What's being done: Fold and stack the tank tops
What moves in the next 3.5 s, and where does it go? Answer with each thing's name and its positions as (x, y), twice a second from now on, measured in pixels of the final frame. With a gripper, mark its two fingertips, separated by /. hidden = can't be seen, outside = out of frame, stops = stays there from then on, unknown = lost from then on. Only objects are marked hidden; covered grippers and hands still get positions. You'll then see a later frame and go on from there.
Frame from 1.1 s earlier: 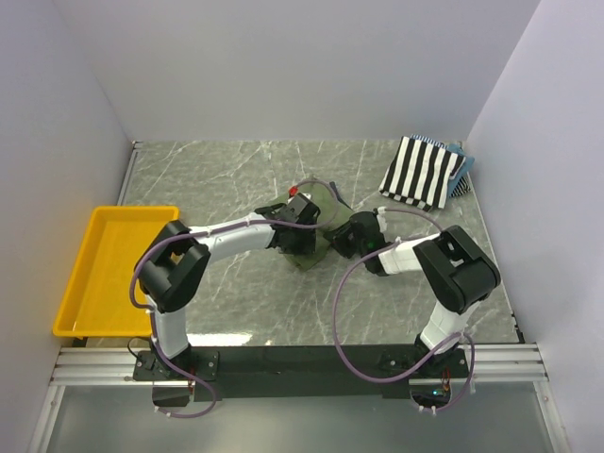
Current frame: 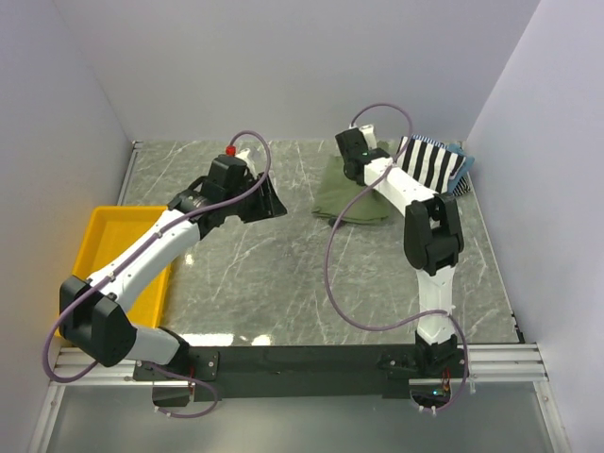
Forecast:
olive green tank top: (354, 190) (374, 176) (392, 171) (417, 173) (426, 173) stops
robot's left gripper: (271, 214)/(285, 211) (270, 218)/(283, 215) (274, 222)/(287, 219) (277, 224)/(289, 221) (278, 226)/(290, 223) (279, 226)/(291, 223) (279, 227)/(292, 224) (276, 221)/(289, 218)
robot's right gripper: (378, 180)/(379, 180) (396, 161)/(397, 161) (417, 154)/(418, 154) (447, 150)/(448, 149) (459, 161)/(460, 161) (449, 162)/(466, 162) (444, 153)/(463, 157) (434, 145)/(459, 157)

